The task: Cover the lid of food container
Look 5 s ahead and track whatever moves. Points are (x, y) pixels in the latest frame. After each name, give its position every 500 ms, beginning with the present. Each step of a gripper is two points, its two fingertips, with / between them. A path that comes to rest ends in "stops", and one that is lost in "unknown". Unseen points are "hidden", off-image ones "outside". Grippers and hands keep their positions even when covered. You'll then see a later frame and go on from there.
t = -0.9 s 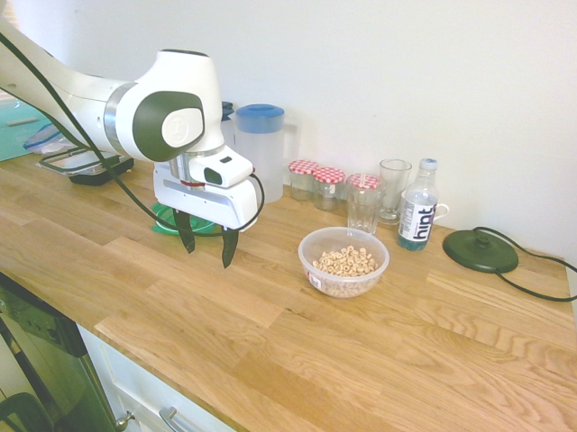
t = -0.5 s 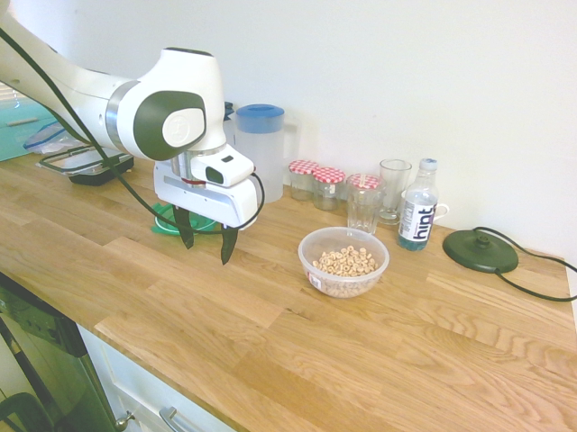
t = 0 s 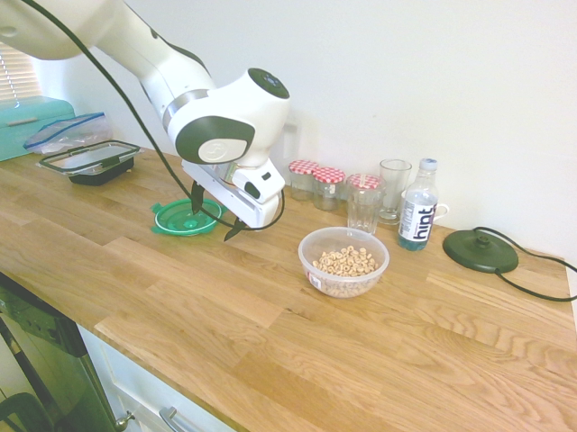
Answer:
green plastic lid: (188, 217) (188, 217) (188, 217) (188, 217) (187, 217) (186, 217) (184, 218) (181, 218) (192, 203) (235, 175) (314, 154)
gripper: (228, 237)/(201, 213) (235, 233)/(210, 210) (227, 233)/(203, 209) (218, 231)/(195, 206) (215, 231)/(193, 205) (208, 231)/(191, 209) (207, 233)/(196, 219) (202, 231)/(199, 228) (202, 215)/(200, 214) (260, 169)/(258, 168) (347, 118)/(345, 119)

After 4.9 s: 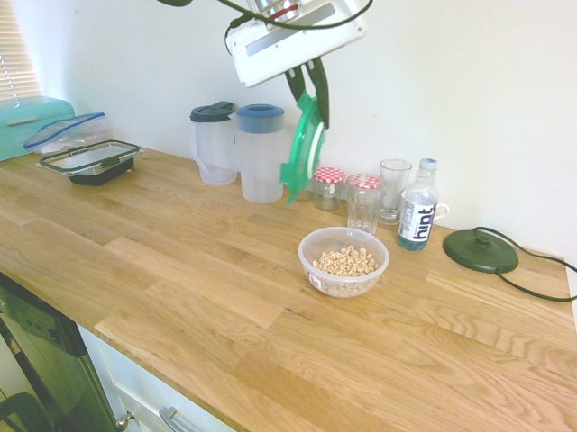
green plastic lid: (305, 148) (341, 170) (373, 194) (373, 223) (366, 233) (359, 231) (353, 227) (348, 230) (340, 235) (337, 240) (335, 245)
gripper: (325, 125)/(323, 125) (385, 141)/(384, 143) (375, 154)/(374, 156) (371, 190)/(370, 191) (360, 196)/(359, 197) (356, 194)/(356, 196) (347, 189)/(346, 191) (341, 195)/(341, 197) (332, 198)/(325, 213) (317, 198)/(296, 222) (306, 199)/(271, 211)

